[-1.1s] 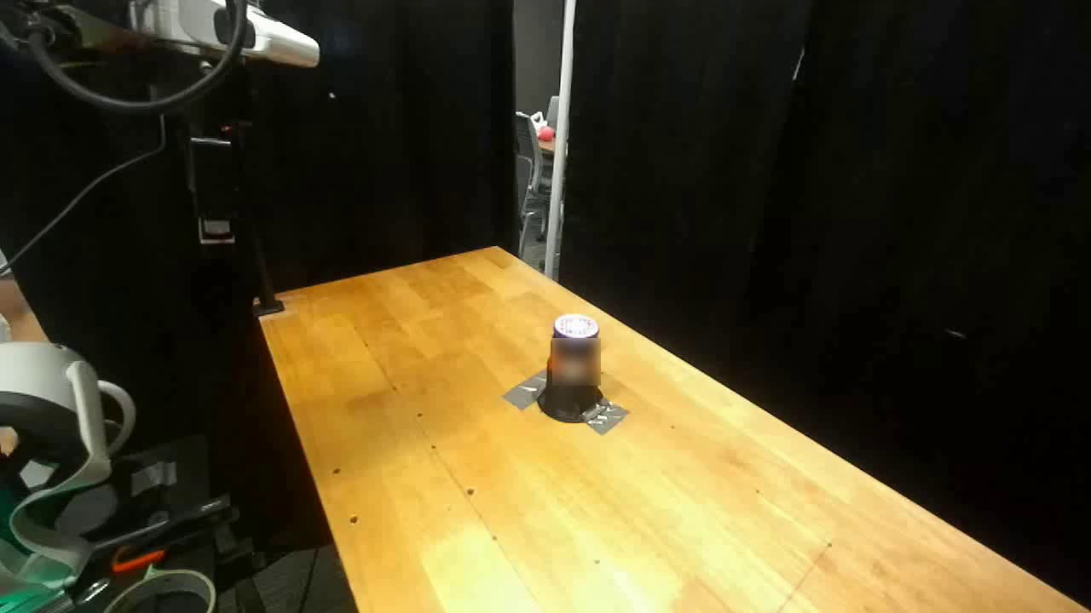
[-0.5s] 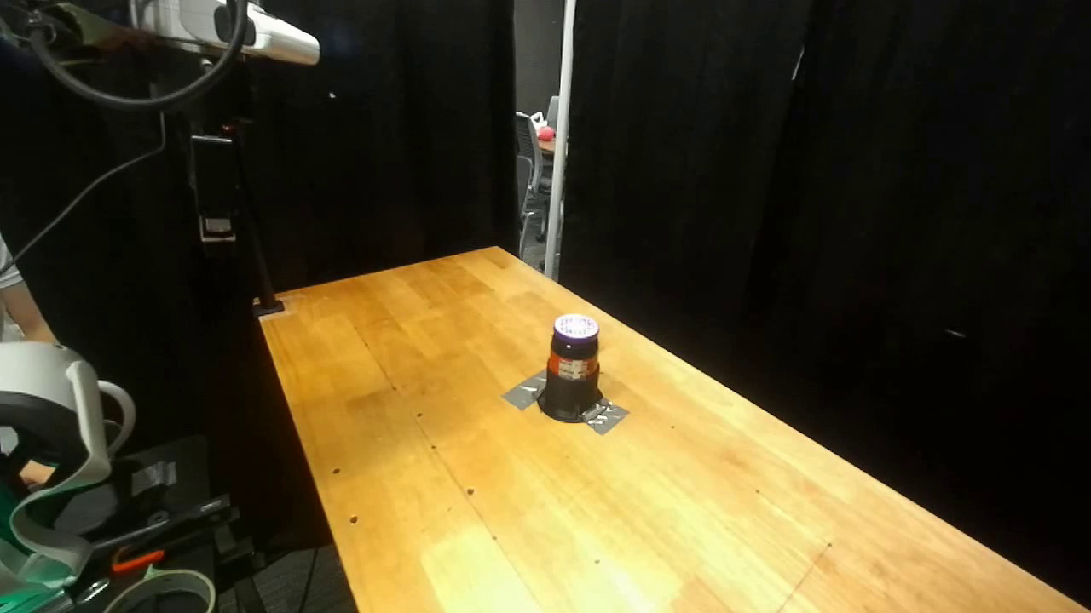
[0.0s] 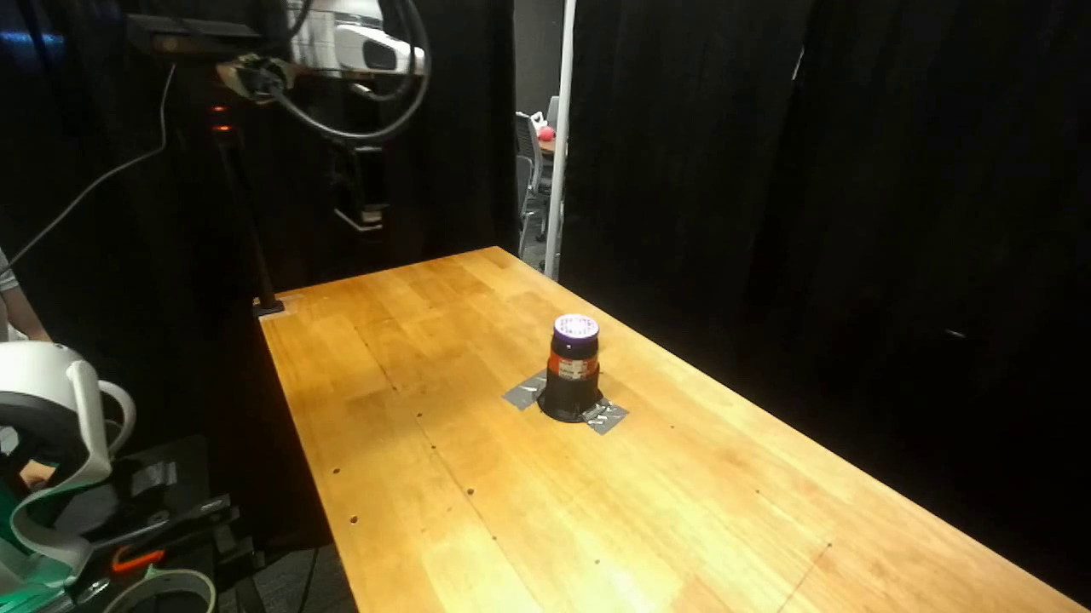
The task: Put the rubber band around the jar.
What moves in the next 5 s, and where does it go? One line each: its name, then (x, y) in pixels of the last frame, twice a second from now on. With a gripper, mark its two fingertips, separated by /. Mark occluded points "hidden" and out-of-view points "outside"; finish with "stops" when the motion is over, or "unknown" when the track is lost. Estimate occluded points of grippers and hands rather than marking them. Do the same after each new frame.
thin rubber band: (356, 220) (435, 252) (515, 284) (582, 312) (591, 324) (578, 332) (560, 339) (546, 345) (547, 347) (540, 344) (533, 341)
gripper: (373, 237)/(350, 217) (506, 277)/(478, 254) (571, 312)/(542, 288) (597, 328)/(569, 304) (610, 344)/(583, 319) (586, 354)/(560, 324) (567, 368)/(539, 328) (547, 377)/(521, 336) (527, 367)/(517, 349) (523, 361)/(522, 357) (543, 346)/(542, 342)

